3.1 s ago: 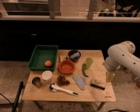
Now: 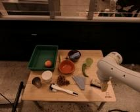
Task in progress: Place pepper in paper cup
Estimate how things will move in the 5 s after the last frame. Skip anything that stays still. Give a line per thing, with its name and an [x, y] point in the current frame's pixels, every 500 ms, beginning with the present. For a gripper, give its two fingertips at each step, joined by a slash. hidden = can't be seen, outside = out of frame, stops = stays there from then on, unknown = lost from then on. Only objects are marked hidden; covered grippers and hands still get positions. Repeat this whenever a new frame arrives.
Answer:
robot's right gripper: [105, 91]/[99, 74] [100, 87]/[97, 71] [95, 83]/[95, 68] [92, 81]/[95, 68] [89, 79]/[93, 67] [86, 77]/[91, 66] [83, 75]/[90, 65] [84, 77]/[91, 67] [84, 78]/[91, 69] [84, 79]/[91, 71] [84, 80]/[91, 72]

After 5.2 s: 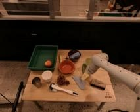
green chili pepper: [84, 70] [84, 70] [84, 70] [84, 70] [84, 70] [82, 69] [81, 68] [79, 68] [76, 67] [74, 67] [72, 66]
robot's right gripper: [84, 80]/[91, 72] [82, 78]/[90, 71] [81, 76]/[91, 71] [79, 75]/[89, 70] [80, 74]/[85, 71] [83, 72]/[83, 72] [84, 71]/[85, 71] [85, 70]/[86, 70] [83, 69]/[84, 69] [79, 68]/[79, 67] [78, 66]/[78, 65]

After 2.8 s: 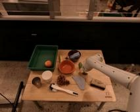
green chili pepper: [82, 68] [80, 68] [77, 67] [75, 67] [73, 67] [71, 66] [69, 66] [66, 65] [63, 65] [58, 67] [53, 68]
robot's right gripper: [84, 72]/[84, 71] [85, 71]/[86, 71] [85, 69]/[85, 69] [80, 68]/[80, 68] [78, 66]/[79, 65] [75, 67]/[76, 65] [75, 67]/[76, 66] [73, 67]/[74, 67] [68, 69]/[68, 68] [64, 70]/[64, 70] [60, 72]/[60, 71]

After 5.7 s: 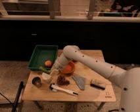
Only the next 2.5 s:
green chili pepper: [46, 71] [43, 72] [40, 71] [39, 71] [39, 71] [41, 71]
robot's right gripper: [52, 74]/[52, 74] [49, 75]/[50, 74] [47, 75]/[47, 74] [44, 74]/[44, 73] [45, 75]/[45, 74] [47, 75]/[47, 75]

